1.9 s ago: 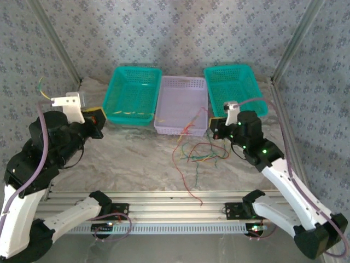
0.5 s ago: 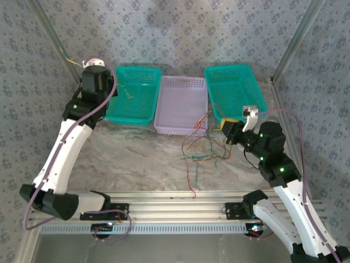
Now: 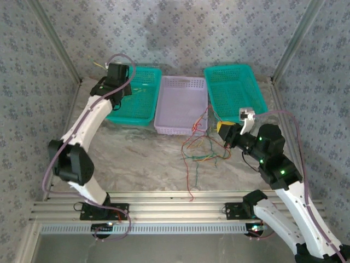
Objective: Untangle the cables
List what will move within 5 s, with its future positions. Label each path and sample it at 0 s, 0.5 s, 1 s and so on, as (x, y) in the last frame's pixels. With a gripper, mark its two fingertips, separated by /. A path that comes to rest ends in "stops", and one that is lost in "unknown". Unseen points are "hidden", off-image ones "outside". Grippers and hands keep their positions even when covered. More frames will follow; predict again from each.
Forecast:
yellow cable: (118, 79) (122, 86) (121, 91) (108, 98) (110, 110) (107, 116) (105, 121) stops
red cable: (189, 157) (188, 159) (187, 160) (186, 161) (186, 161) (186, 161) (185, 161) (185, 161) (185, 154) (182, 146) (175, 144)
red cable: (207, 115) (204, 117) (201, 118) (200, 118) (199, 118) (198, 118) (197, 117) (196, 115) (198, 109) (206, 106) (211, 109)
yellow cable: (196, 135) (195, 135) (193, 135) (193, 135) (193, 135) (192, 135) (191, 135) (189, 133) (185, 128) (183, 126) (178, 129)
robot's left gripper: (118, 86)/(119, 86) (130, 99)/(130, 99) (127, 103)/(137, 100) (129, 101)/(138, 100) (136, 101)/(148, 99) (130, 96)/(145, 90) (162, 126)/(174, 125) (177, 140)/(188, 141) (185, 143)/(191, 144) (186, 143)/(186, 143) (168, 140)/(168, 140)
robot's right gripper: (218, 124)/(218, 124) (215, 126)/(215, 126) (213, 128)/(213, 128) (211, 130)/(212, 129) (211, 130)/(211, 130) (209, 130)/(209, 130) (207, 125)/(207, 125) (206, 124)/(207, 124) (209, 118)/(209, 117) (223, 112)/(223, 112) (247, 109)/(247, 109)

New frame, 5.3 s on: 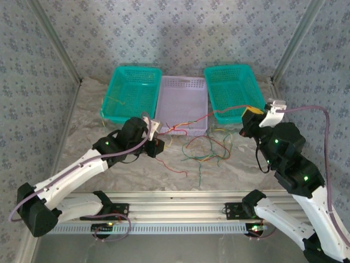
red cable: (168, 145) (167, 143) (168, 147) (169, 150) (166, 151) (161, 149) (157, 143) (163, 118) (176, 96) (182, 100) (185, 103)
red cable: (211, 115) (209, 107) (206, 112) (203, 117) (205, 118) (211, 115) (216, 112) (215, 114) (218, 118) (217, 127) (212, 130)
yellow cable: (173, 133) (172, 130) (171, 134) (171, 137) (177, 138) (189, 139) (198, 139) (198, 139) (202, 144) (201, 150) (196, 152)
robot's left gripper: (164, 144)/(164, 144) (166, 146)/(166, 146) (174, 155)/(174, 155) (177, 154)/(177, 155) (157, 150)/(157, 150) (154, 147)/(154, 147) (158, 141)/(158, 141) (164, 108)/(164, 108) (177, 84)/(177, 84) (180, 101)/(180, 101) (177, 109)/(180, 110)
robot's right gripper: (247, 108)/(248, 108) (243, 103)/(244, 103) (223, 106)/(223, 106) (214, 109)/(215, 109) (255, 112)/(255, 113) (253, 106)/(253, 106) (232, 92)/(232, 92) (237, 95)/(238, 95) (243, 105)/(243, 105) (240, 113)/(240, 113) (236, 115)/(237, 115)

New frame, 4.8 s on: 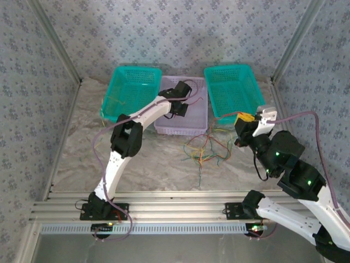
red cable: (213, 130) (210, 129) (206, 127) (205, 124) (205, 122) (203, 123) (200, 125) (199, 128) (201, 124) (228, 125) (219, 116)
yellow cable: (197, 152) (195, 152) (193, 152) (193, 150) (194, 148) (192, 147) (189, 147) (187, 149) (173, 138) (149, 136) (139, 139)
red cable: (210, 148) (210, 148) (210, 148) (210, 148) (210, 148) (210, 148) (210, 148) (210, 148) (208, 148) (203, 148) (201, 148)
yellow cable: (217, 145) (217, 145) (217, 145) (217, 145) (217, 145) (217, 145) (217, 145) (217, 145) (213, 147) (203, 149) (199, 150)
green cable: (205, 156) (205, 156) (205, 156) (205, 156) (205, 156) (205, 156) (205, 156) (205, 156) (202, 156) (196, 157) (192, 157)
robot's left gripper: (178, 110)/(178, 110) (174, 102)/(188, 106) (167, 94)/(186, 97) (170, 136)/(186, 136) (178, 142)/(191, 136) (182, 142)/(191, 136) (186, 141)/(189, 139) (187, 140)/(187, 140) (165, 123)/(165, 123) (138, 124)/(138, 124) (134, 128)/(134, 128)
robot's right gripper: (237, 114)/(238, 114) (233, 115)/(234, 115) (227, 111)/(228, 111) (229, 104)/(229, 104) (227, 103)/(227, 103) (224, 106)/(224, 105) (222, 107)/(223, 107) (222, 108)/(222, 107) (236, 111)/(237, 111) (262, 114)/(262, 114) (236, 97)/(236, 97)

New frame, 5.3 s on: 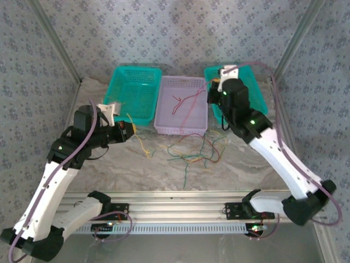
red cable: (184, 101) (184, 101) (184, 101) (184, 101) (186, 110) (190, 117) stops
red cable: (194, 103) (181, 107) (174, 111) (173, 113) (175, 111) (179, 109) stops
yellow cable: (140, 139) (143, 145) (144, 145) (145, 145) (146, 144) (147, 141) (146, 140) (144, 140) (143, 140) (130, 128) (124, 105)
red cable: (201, 148) (201, 148) (201, 148) (201, 148) (201, 148) (201, 148) (201, 148) (201, 148) (201, 148) (215, 146) (215, 146)
yellow cable: (199, 150) (199, 150) (199, 150) (199, 150) (199, 150) (199, 150) (199, 150) (200, 150) (200, 150) (211, 148) (208, 147)
green cable: (192, 157) (192, 157) (192, 157) (192, 157) (192, 157) (192, 157) (192, 157) (192, 157) (192, 156) (207, 146) (209, 145)
robot's left gripper: (134, 128)/(134, 128) (138, 134)/(138, 134) (140, 134)/(140, 134) (141, 134)/(141, 134) (142, 134)/(142, 134) (142, 129)/(142, 129) (142, 128)/(142, 128) (141, 129)/(141, 129) (140, 129)/(140, 129) (121, 117)/(121, 117) (114, 88)/(114, 88)
robot's right gripper: (216, 81)/(217, 81) (193, 83)/(194, 83) (188, 100)/(189, 100) (190, 99)/(191, 98) (191, 88)/(200, 86) (181, 113)/(192, 110) (168, 147)/(176, 144) (168, 146)/(175, 144) (174, 142)/(174, 142) (214, 118)/(214, 118) (219, 118)/(219, 118)

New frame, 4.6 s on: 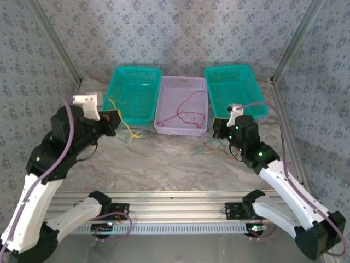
yellow cable: (126, 124) (123, 100) (126, 103) (128, 106) stops
red cable: (219, 145) (214, 146) (213, 147) (211, 149) (209, 150) (208, 151) (206, 152) (204, 153) stops
yellow cable: (213, 147) (207, 147) (205, 149) (203, 152) (202, 154) (200, 155) (198, 156) (197, 157) stops
green cable: (211, 144) (208, 145) (207, 148) (205, 150) (203, 152) (201, 153) (199, 154) (198, 155) stops
robot's left gripper: (120, 111)/(120, 111) (114, 87)/(114, 87) (124, 77)/(124, 77) (127, 92)/(137, 88) (104, 95)/(121, 85) (101, 136)/(118, 124) (95, 146)/(112, 135) (97, 146)/(110, 137) (98, 141)/(111, 132) (94, 135)/(111, 127) (96, 142)/(111, 137)
robot's right gripper: (215, 119)/(215, 119) (220, 118)/(220, 118) (219, 120)/(219, 120) (218, 125)/(218, 125) (216, 127)/(216, 127) (213, 128)/(214, 128) (210, 131)/(210, 131) (207, 131)/(207, 131) stops

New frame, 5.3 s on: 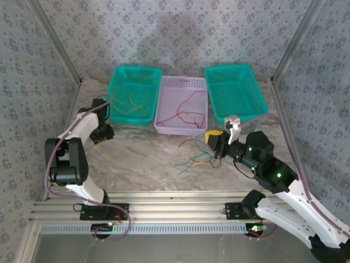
yellow cable: (105, 121) (101, 118) (105, 107) (126, 110) (139, 110) (141, 108) (137, 104) (137, 101) (125, 98) (132, 101) (141, 112)
green cable: (196, 156) (196, 156) (196, 156) (196, 156) (195, 156) (193, 155) (191, 155) (192, 158) (195, 167) stops
robot's left gripper: (100, 142)/(107, 140) (104, 134)/(104, 134) (110, 118)/(110, 118) (136, 110)/(136, 110) (148, 111)/(148, 111) (142, 106)/(142, 106) (142, 99)/(142, 99) (141, 96)/(141, 96) (128, 98)/(128, 98) (136, 98)/(136, 98) (154, 125)/(154, 125)
robot's right gripper: (206, 134)/(206, 134) (208, 134)/(208, 134) (207, 134)/(207, 134) (206, 134)/(206, 134) (204, 133)/(204, 133) (201, 132)/(201, 132) (200, 132)/(200, 132) (189, 134)/(190, 134) (186, 136)/(191, 134) (181, 137)/(189, 133) (178, 105)/(187, 106)

